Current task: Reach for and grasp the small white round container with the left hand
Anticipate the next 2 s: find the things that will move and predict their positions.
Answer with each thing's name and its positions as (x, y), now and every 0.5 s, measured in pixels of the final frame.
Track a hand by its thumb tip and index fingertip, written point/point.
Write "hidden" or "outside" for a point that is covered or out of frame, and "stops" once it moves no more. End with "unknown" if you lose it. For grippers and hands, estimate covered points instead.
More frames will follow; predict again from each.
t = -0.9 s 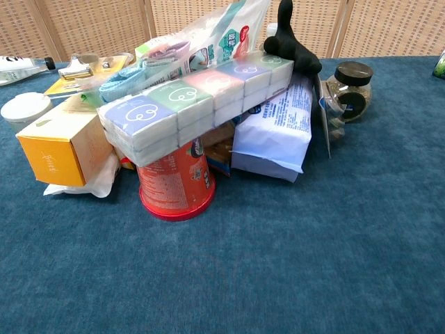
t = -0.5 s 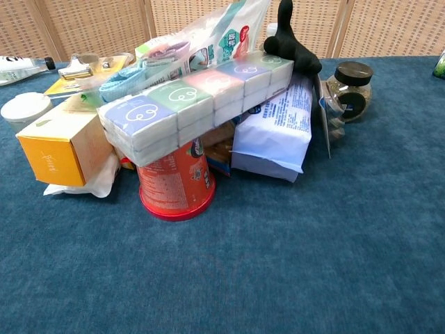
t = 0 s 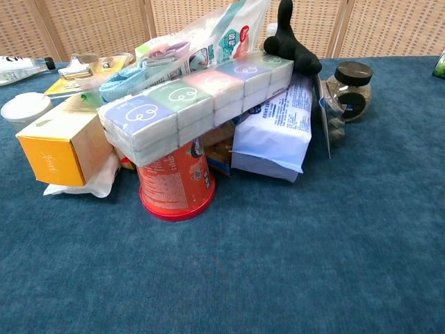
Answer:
left robot hand: outside (24, 148)/(42, 71) (24, 147)/(40, 99) outside outside

